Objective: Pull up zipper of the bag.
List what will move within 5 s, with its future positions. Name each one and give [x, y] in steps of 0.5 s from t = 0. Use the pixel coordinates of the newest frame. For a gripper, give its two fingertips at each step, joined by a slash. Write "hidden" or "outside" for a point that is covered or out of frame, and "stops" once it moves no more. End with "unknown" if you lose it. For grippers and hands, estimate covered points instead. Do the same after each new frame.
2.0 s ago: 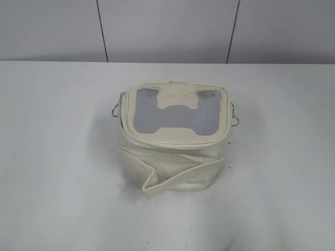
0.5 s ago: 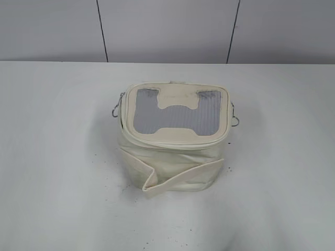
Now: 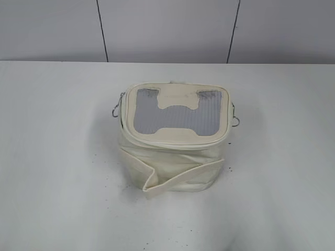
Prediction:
robot's left gripper: outside outside [1, 100]/[14, 103] [57, 91]/[68, 94] [82, 101]/[92, 104] [90, 104]/[101, 110] [94, 111]/[105, 117] [105, 97]/[116, 104] [99, 97]/[111, 108] [98, 92]/[111, 108] [108, 93]/[116, 106]
robot's right gripper: outside outside outside [252, 57]/[272, 41] [176, 55]/[189, 42] [151, 76]/[160, 68] [144, 84]/[153, 75] [142, 89]/[149, 83] [146, 88]/[147, 87] stops

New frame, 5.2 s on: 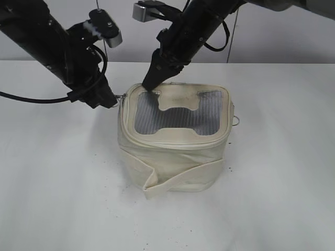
metal zipper pull with ring: [116, 100] [115, 103] [116, 119] [117, 137] [120, 153] hidden hidden hidden [166, 165] stops
robot's left gripper: [109, 94]/[114, 103] [107, 106]/[107, 106] [105, 125]/[105, 125] [108, 144]/[108, 144] [120, 182]/[120, 182] [190, 192]/[190, 192] [186, 193]/[188, 195] [145, 124]/[165, 147] [118, 54]/[141, 65] [153, 53]/[171, 61] [187, 74]/[202, 81]
robot's right gripper: [147, 88]/[147, 88] [148, 85]/[148, 84] [148, 85]/[149, 85] [148, 86]/[149, 85] [148, 86]/[149, 85] [148, 86]/[149, 85] [147, 86]/[149, 85] [153, 78]/[167, 73] [195, 49]/[212, 46] [231, 46]/[250, 44] [267, 82]/[286, 79]

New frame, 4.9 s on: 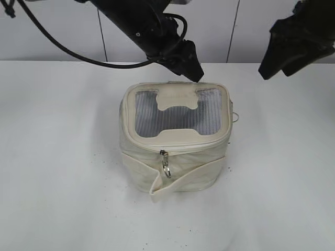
metal zipper pull with ring: [166, 165] [166, 165] [166, 167] [166, 167] [166, 167] [166, 167] [166, 168] [165, 167] [162, 166] [159, 165] [159, 167]
metal zipper pull with ring: [234, 113] [234, 113] hidden hidden hidden [236, 118] [234, 128] [199, 151] [176, 165] [167, 170] [167, 169]
robot's left gripper: [185, 71]/[200, 77] [193, 88]/[204, 93] [196, 93]/[198, 94] [196, 93]/[198, 94] [196, 94]/[198, 94] [196, 94]/[198, 94] [197, 93]/[198, 94] [197, 93]/[198, 94] [196, 95]/[197, 96] [195, 93]/[199, 94] [156, 58]/[167, 63]
robot's right gripper: [262, 75]/[282, 74] [253, 123]/[269, 119] [240, 123]/[251, 113] [226, 130]/[235, 121] [224, 124]/[227, 121] [235, 129]/[235, 129] [250, 144]/[251, 144] [231, 180]/[231, 180] [153, 181]/[153, 181] [165, 171]/[191, 154] [237, 130]/[269, 122]

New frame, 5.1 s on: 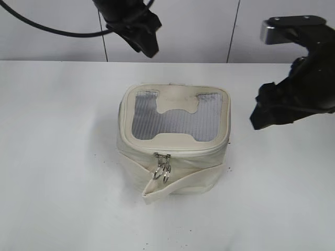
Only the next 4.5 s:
robot's left gripper: [145, 48]/[155, 54] outside outside outside stops
robot's right gripper: [253, 126]/[285, 119] [334, 117]/outside outside outside stops

